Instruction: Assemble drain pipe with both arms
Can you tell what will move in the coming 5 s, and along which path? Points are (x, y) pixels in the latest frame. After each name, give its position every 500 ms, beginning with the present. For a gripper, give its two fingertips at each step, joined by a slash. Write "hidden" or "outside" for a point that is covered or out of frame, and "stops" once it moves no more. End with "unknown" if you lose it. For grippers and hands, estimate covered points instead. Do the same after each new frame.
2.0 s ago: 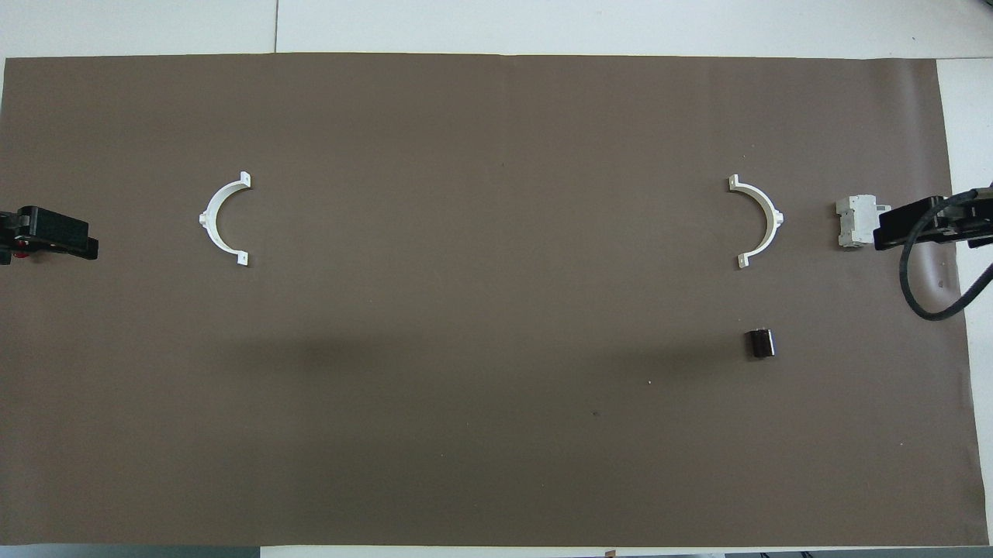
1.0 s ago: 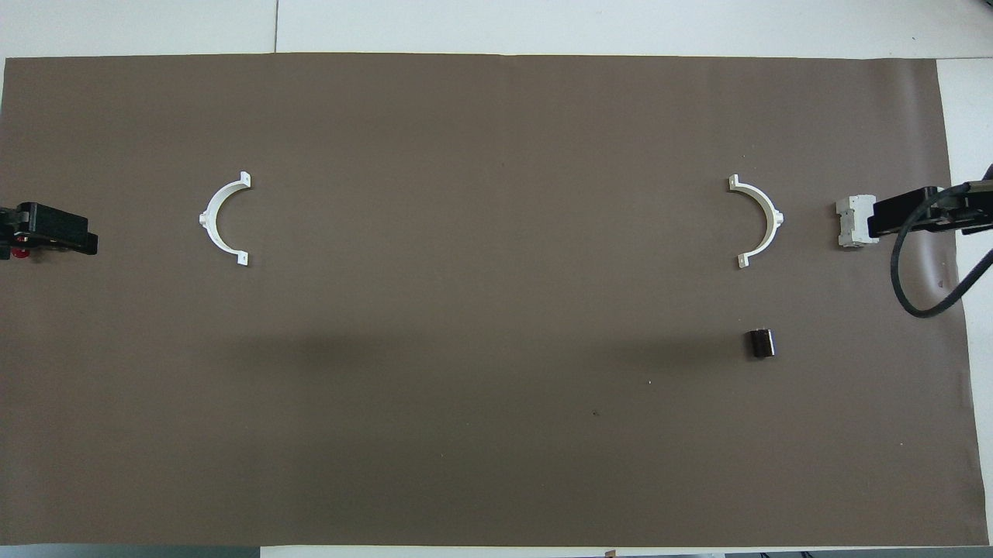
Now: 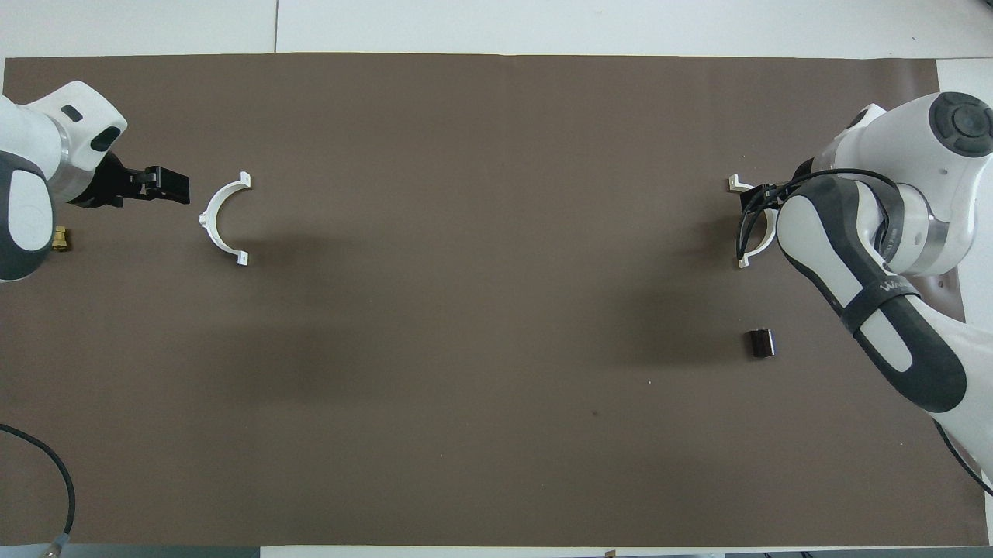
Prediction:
white half-ring pipe clamp: (225, 219) (225, 219) (225, 219) (223, 216) (216, 207) (188, 195) (207, 188) (304, 198) (413, 220) (446, 229) (456, 239)
white half-ring pipe clamp: (757, 220) (757, 220) (748, 216) (687, 212) (527, 233) (522, 239) stops
robot's left gripper: (181, 194)/(118, 197) (222, 209)/(170, 211) (224, 216)/(181, 218) (210, 217)/(198, 217) (202, 208)/(190, 208) (169, 195)/(155, 195) (178, 184)/(164, 183) (293, 197)/(279, 196) (403, 217)/(391, 216) (440, 221)/(428, 220) (447, 234)/(436, 233)
robot's right gripper: (801, 200)/(748, 206) (793, 212)/(752, 217) (778, 213)/(763, 215) (717, 189)/(705, 190) (535, 232)/(522, 233) (549, 234)/(537, 235) (548, 234)/(529, 237) (652, 186)/(590, 190) (879, 216)/(797, 213) (941, 251)/(854, 247) (936, 249)/(850, 245)

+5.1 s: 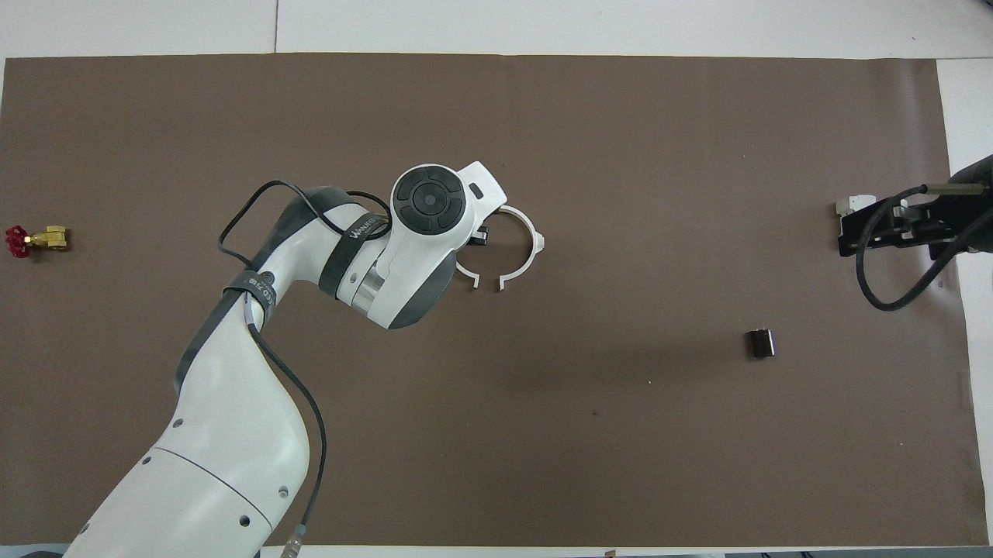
white half-ring pipe clamp: (456, 240) (459, 239) (467, 243) (471, 244) stops
robot's left gripper: (449, 235)/(437, 234) (454, 233)/(442, 232) (457, 238)/(446, 237) (459, 243)/(448, 242) (464, 245)/(453, 246) (465, 246)/(454, 246) (463, 242)/(452, 243) (464, 243)/(453, 243) (480, 238)/(440, 240) (451, 220)/(396, 227) (312, 221)/(250, 229)

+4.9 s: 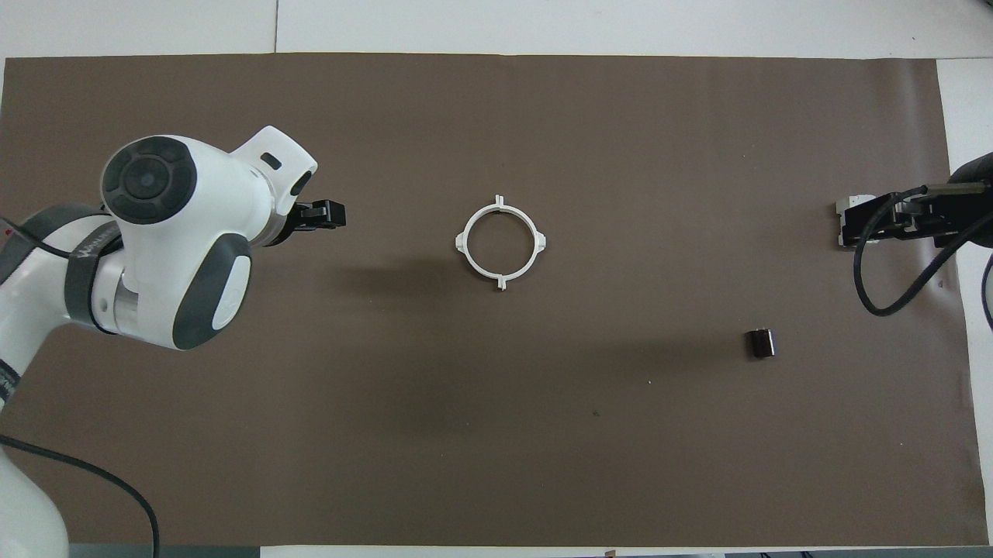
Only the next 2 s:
robot's left gripper: (331, 219)/(269, 225) (199, 227)/(131, 232) (91, 221)/(11, 228) (56, 233)/outside (58, 236)/outside

